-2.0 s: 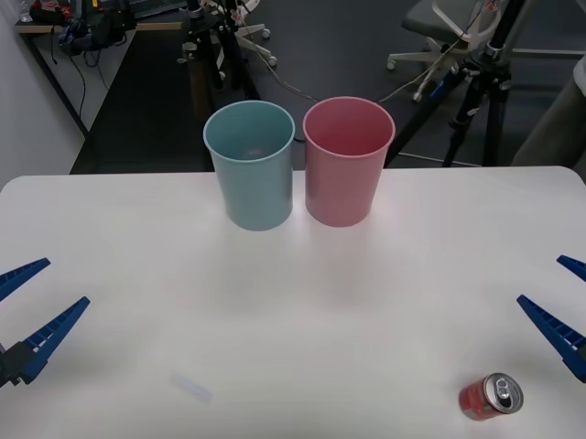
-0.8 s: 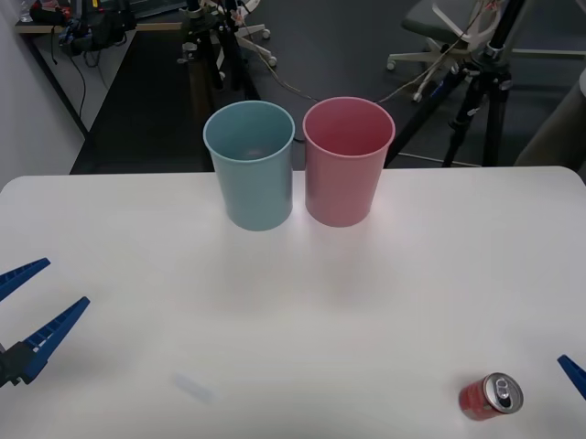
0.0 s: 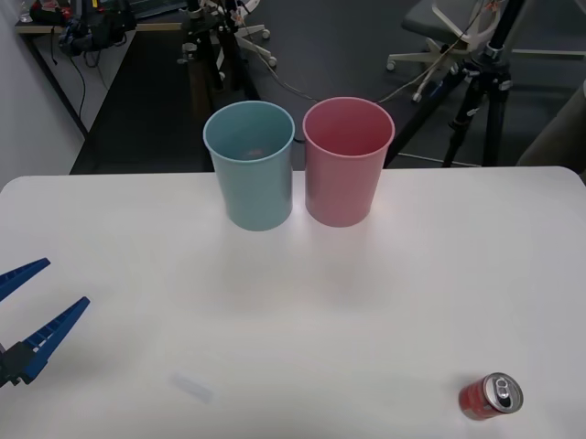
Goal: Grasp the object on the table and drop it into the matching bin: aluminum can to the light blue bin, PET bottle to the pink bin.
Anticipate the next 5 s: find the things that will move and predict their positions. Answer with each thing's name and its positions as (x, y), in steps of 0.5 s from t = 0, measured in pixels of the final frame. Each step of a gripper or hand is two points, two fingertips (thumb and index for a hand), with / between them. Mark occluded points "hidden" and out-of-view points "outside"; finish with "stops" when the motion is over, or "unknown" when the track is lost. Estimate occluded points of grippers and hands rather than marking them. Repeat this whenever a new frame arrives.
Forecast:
red aluminum can: (491, 397) (491, 397) (491, 397) (491, 397) (491, 397) (491, 397) (491, 397) (491, 397) (487, 394) (482, 387) (479, 352)
human hand: outside outside outside (580, 86)/(570, 72) (577, 84)/(567, 70) (573, 80)/(564, 67) (569, 75)/(562, 63) (567, 73)/(559, 61) (566, 72)/(559, 60) (567, 69)/(560, 57) (574, 47)/(565, 35)
robot's right gripper: outside outside outside outside/(566, 435) outside/(541, 416) (474, 429)/(522, 393) (458, 407)/(505, 372) (446, 394)/(492, 360) (462, 384)/(477, 373) (468, 379)/(471, 376) (469, 344)/(472, 342)

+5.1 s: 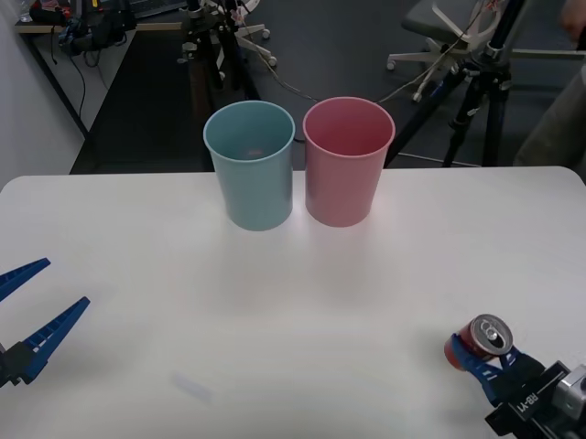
red aluminum can: (478, 342) (465, 298) (443, 246) (414, 196) (380, 144) (342, 100) (300, 65) (267, 59) (258, 66) (252, 85) (245, 159)
robot's right gripper: (464, 334)/(468, 331) (450, 288)/(454, 285) (428, 234)/(432, 232) (399, 186)/(403, 184) (369, 133)/(373, 131) (328, 86)/(332, 85) (289, 50)/(293, 50) (257, 48)/(261, 47) (249, 58)/(253, 57) (231, 63)/(261, 56) (217, 65)/(273, 52)

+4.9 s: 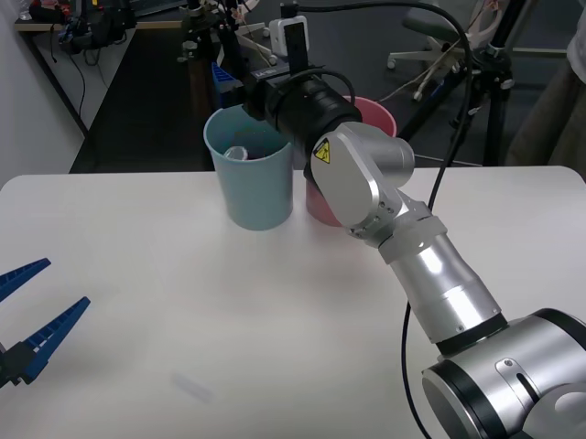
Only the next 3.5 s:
robot's right gripper: (217, 65)/(273, 52) (221, 66)/(277, 54) (238, 78)/(296, 64) (314, 144)/(368, 118) (393, 218)/(440, 177) (465, 291)/(507, 238) (519, 334)/(556, 280) (537, 342)/(576, 295)

